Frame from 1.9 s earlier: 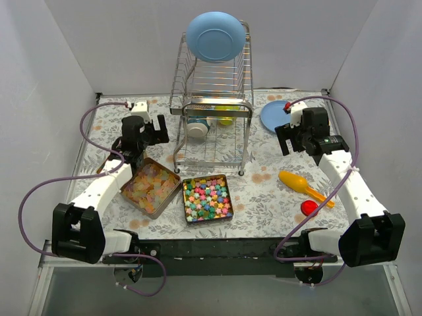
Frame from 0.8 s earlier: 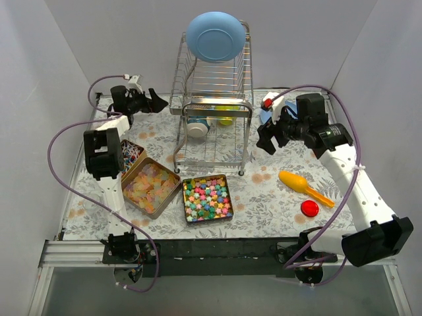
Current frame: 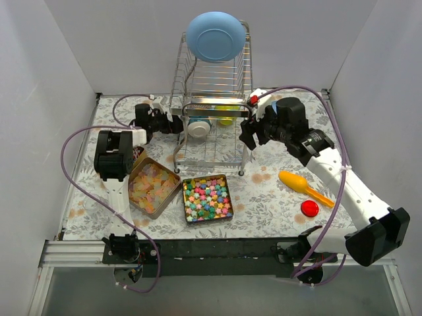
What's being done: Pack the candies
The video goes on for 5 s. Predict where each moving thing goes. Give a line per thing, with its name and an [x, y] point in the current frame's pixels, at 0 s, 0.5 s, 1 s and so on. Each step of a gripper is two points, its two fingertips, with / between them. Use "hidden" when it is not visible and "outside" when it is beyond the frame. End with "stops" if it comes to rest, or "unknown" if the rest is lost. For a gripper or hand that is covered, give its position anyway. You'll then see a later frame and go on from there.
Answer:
metal dish rack: [212, 105] [224, 102] [230, 101] [230, 101] [229, 99] [227, 96] [226, 93] stops
large blue plate: [216, 37] [220, 34] [223, 32] [224, 32] [218, 32] [211, 32] [208, 29] [210, 28] [210, 27] [210, 27] [206, 29]
lime green bowl: [226, 114] [231, 109] [233, 107] [233, 107] [230, 106] [225, 103] [222, 101] stops
teal and white mug: [199, 126] [204, 124] [209, 124] [209, 124] [208, 124] [207, 124] [208, 123] stops
robot's left gripper: [175, 125]/[188, 126] [174, 132]/[188, 133] [173, 117]/[190, 120] [173, 90]/[190, 93] [169, 88]/[188, 87] [157, 97]/[177, 93] [137, 105]/[158, 99] [140, 107]/[162, 104] [161, 80]/[178, 83] [176, 81]/[180, 83] [174, 82]/[178, 84]
robot's right gripper: [240, 136]/[255, 124] [260, 128]/[279, 121] [270, 125]/[290, 120] [270, 126]/[289, 120] [270, 126]/[289, 119] [274, 116]/[294, 112] [274, 108]/[293, 105] [276, 104]/[293, 101] [276, 104]/[293, 101] [275, 105]/[292, 102] [274, 103]/[289, 100]

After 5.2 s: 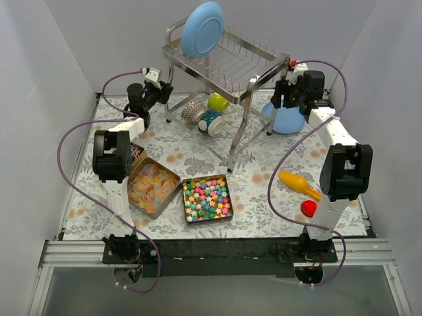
metal dish rack: [225, 90] [214, 90] [211, 93] [216, 107] [211, 100] [208, 95] [211, 99] [212, 101] [212, 101] [210, 95] [208, 88]
large blue plate: [202, 30] [190, 35] [185, 41] [191, 55] [186, 50] [184, 48] [186, 50] [187, 51] [187, 51] [185, 48] [183, 44]
lime green bowl: [218, 101] [209, 101] [204, 103] [210, 117] [204, 111] [201, 106] [204, 111] [205, 112] [205, 112] [202, 107] [199, 102]
teal and white mug: [211, 123] [209, 124] [211, 127] [212, 142] [212, 134] [212, 129] [212, 134] [212, 135] [212, 135] [212, 130] [212, 124]
brown patterned bowl: [193, 110] [189, 115] [188, 122] [190, 134] [189, 129] [189, 127] [189, 130] [189, 131] [189, 131] [189, 128] [190, 124]
robot's left gripper: [170, 85]/[174, 87] [160, 95]/[164, 96] [157, 106]/[167, 108] [154, 110]/[173, 117] [158, 116]/[176, 122] [157, 113]/[175, 120] [163, 116]/[180, 126] [163, 119]/[177, 130] [169, 137]/[170, 137] stops
robot's right gripper: [272, 100]/[287, 97] [264, 91]/[279, 88] [257, 83]/[273, 81] [269, 110]/[286, 106] [261, 93]/[274, 89] [254, 83]/[268, 78] [262, 105]/[274, 96] [266, 112]/[275, 102] [261, 128]/[261, 128] [251, 129]/[251, 129] [254, 111]/[254, 111]

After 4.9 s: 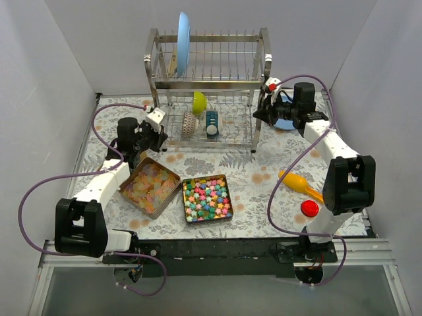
tin of colourful star candies: [207, 199] [207, 199] [207, 199] [207, 199] [207, 199] [210, 195] [221, 183] [229, 174] [232, 170] stops
tin of orange gummy candies: [150, 187] [150, 187] [151, 187] [156, 180] [158, 178] [160, 177] [169, 174] [173, 172] stops
robot's left gripper: [167, 135]/[168, 136] [161, 151]/[170, 159] [168, 190]/[170, 194] [176, 182]/[177, 184] [172, 176]/[173, 176] [178, 181]/[178, 182] [196, 165]/[197, 165] [200, 153]/[201, 153] [192, 161]/[193, 161] [185, 181]/[185, 182] [183, 196]/[183, 197]
robot's right gripper: [254, 113]/[254, 113] [254, 121]/[257, 116] [234, 181]/[235, 173] [211, 176]/[211, 176] [209, 179]/[209, 179] [212, 170]/[212, 170] [225, 157]/[225, 157] [234, 147]/[234, 147] [234, 146]/[234, 146] [233, 177]/[233, 177] [237, 193]/[237, 193]

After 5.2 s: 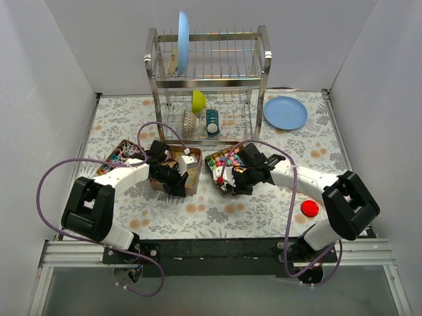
tin of orange gummy candies: [175, 170] [177, 167] [177, 167] [177, 167] [177, 167] [177, 167] [180, 167] [187, 167] stops
tin of lollipops: [121, 163] [121, 163] [121, 163] [121, 163] [121, 164] [122, 168] [129, 174] [140, 171] stops
robot's left gripper: [186, 195]/[186, 196] [192, 190]/[193, 191] [165, 151]/[166, 151] [129, 152]/[134, 152] [133, 159]/[138, 159] [137, 169]/[138, 170] [136, 182]/[136, 183] [152, 179]/[152, 186] [122, 155]/[128, 165] [87, 162]/[96, 171] [77, 171]/[90, 177]
robot's right gripper: [232, 194]/[232, 194] [221, 185]/[221, 185] [220, 174]/[220, 174] [246, 166]/[251, 159] [252, 171]/[257, 165] [253, 171]/[258, 165] [253, 172]/[258, 165] [255, 176]/[260, 170] [256, 178]/[261, 172] [254, 178]/[259, 172] [251, 175]/[256, 169]

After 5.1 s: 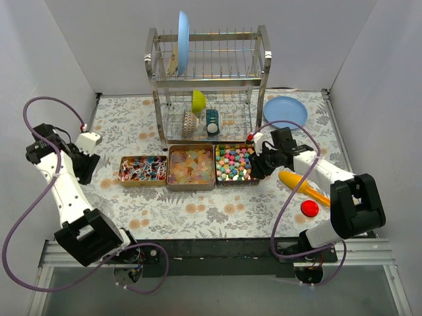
clear glass jar: [98, 207] [103, 208] [128, 198] [164, 194] [193, 199] stops
orange plastic scoop: [303, 187] [303, 187] [303, 187] [303, 187] [303, 187] [301, 188] [294, 160] [259, 172] [246, 175] [243, 177] [241, 177]
robot's left gripper: [77, 176]/[90, 182] [91, 203]/[99, 207] [116, 194]/[117, 195] [172, 189]/[173, 190] [185, 188]/[189, 193] [187, 183]/[192, 190] [187, 163]/[195, 187] [207, 155]/[209, 172] [218, 157]/[217, 172] [224, 166]/[223, 173] [224, 163]/[224, 165]
robot's right gripper: [251, 175]/[255, 169] [249, 171]/[254, 166] [253, 175]/[258, 170] [286, 165]/[294, 158] [303, 191]/[310, 182] [304, 198]/[309, 191] [297, 167]/[299, 164] [257, 183]/[257, 179] [251, 183]/[250, 179] [246, 183]/[245, 179] [247, 181]/[246, 176]

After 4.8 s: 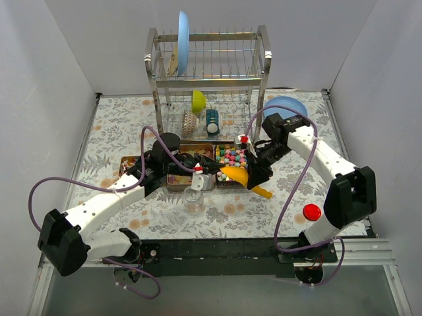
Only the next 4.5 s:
orange plastic scoop: [244, 180] [237, 174] [229, 155] [226, 153] [228, 151] [238, 146] [259, 142] [257, 146] [252, 157] [247, 167]
robot's left gripper: [225, 167]/[225, 169] [219, 160]/[219, 163] [205, 145]/[206, 146] [204, 145]/[205, 146] [202, 145]/[205, 147] [185, 151]/[192, 156] [178, 160]/[185, 165] [175, 166]/[183, 172] [174, 171]/[182, 176] [173, 172]/[182, 177]
robot's right gripper: [246, 186]/[245, 183] [249, 158]/[252, 144] [252, 161]/[255, 145] [240, 164]/[242, 149] [238, 158]/[239, 151] [256, 147]/[256, 140] [271, 140]/[270, 134] [271, 144]/[268, 139] [270, 150]/[267, 145] [261, 160]/[259, 155]

